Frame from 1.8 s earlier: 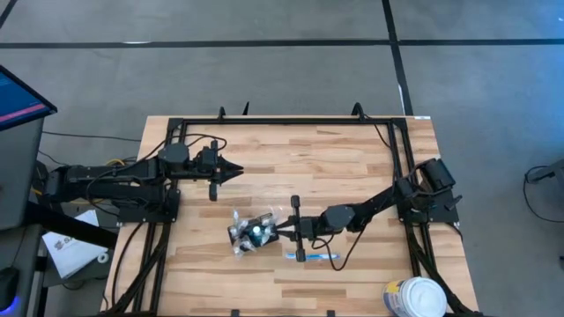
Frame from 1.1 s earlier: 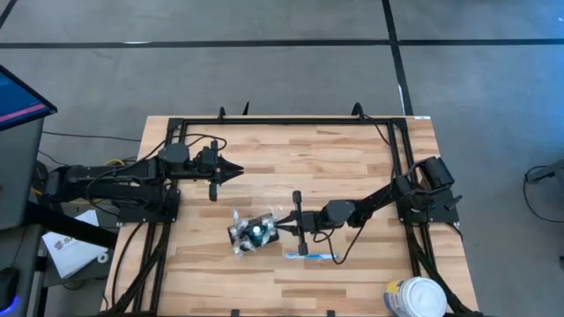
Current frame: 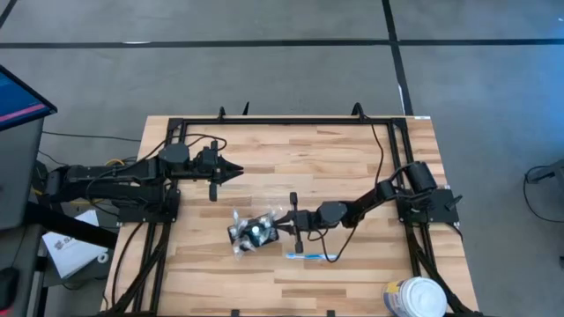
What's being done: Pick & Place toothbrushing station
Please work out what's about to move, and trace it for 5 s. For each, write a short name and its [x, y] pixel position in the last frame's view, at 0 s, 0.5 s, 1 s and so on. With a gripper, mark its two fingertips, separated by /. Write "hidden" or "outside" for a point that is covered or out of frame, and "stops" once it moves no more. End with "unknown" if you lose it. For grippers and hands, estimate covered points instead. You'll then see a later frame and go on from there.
robot's right gripper: [268, 224]/[268, 224] [268, 225]/[268, 223] [271, 226]/[270, 220] [282, 228]/[282, 222] [287, 238]/[287, 233] [295, 253]/[294, 248] [300, 259]/[299, 253] [294, 265]/[294, 260] [297, 260]/[297, 254] [293, 263]/[293, 257] [291, 262]/[291, 262]

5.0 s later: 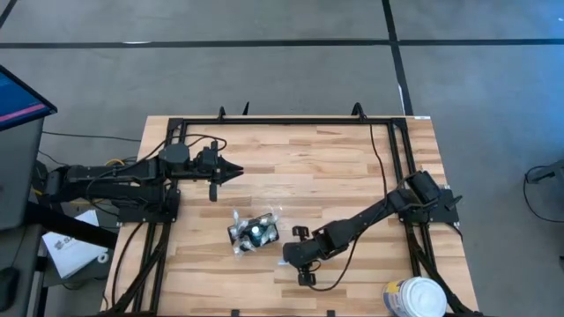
blue wrapped toothbrush: [308, 257] [306, 247] [311, 229] [296, 209] [287, 202] [279, 202] [271, 208] [267, 213] [266, 216] stops
robot's right gripper: [291, 262]/[291, 262] [290, 251]/[290, 251] [295, 227]/[295, 227] [287, 205]/[287, 205] [281, 196]/[281, 196] [273, 198]/[273, 198] [264, 201]/[264, 201] [260, 207]/[260, 207] [259, 210]/[259, 210] stops

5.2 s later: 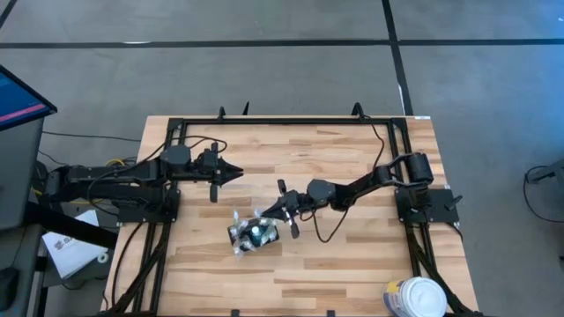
robot's left gripper: [244, 170]/[244, 173] [244, 171]/[244, 174] [244, 171]/[244, 174] [244, 171]/[244, 174] [244, 171]/[244, 174] [244, 171]/[244, 174] [244, 171]/[244, 174] [243, 171]/[243, 174] [237, 171]/[237, 174] [221, 169]/[221, 172] [217, 172]/[217, 176]
robot's right gripper: [261, 214]/[261, 214] [262, 212]/[262, 212] [263, 216]/[263, 216] [265, 219]/[264, 213] [271, 214]/[270, 206] [278, 207]/[277, 200] [282, 207]/[281, 200] [289, 203]/[288, 197] [304, 196]/[304, 189] [318, 193]/[318, 186] [330, 195]/[331, 188]

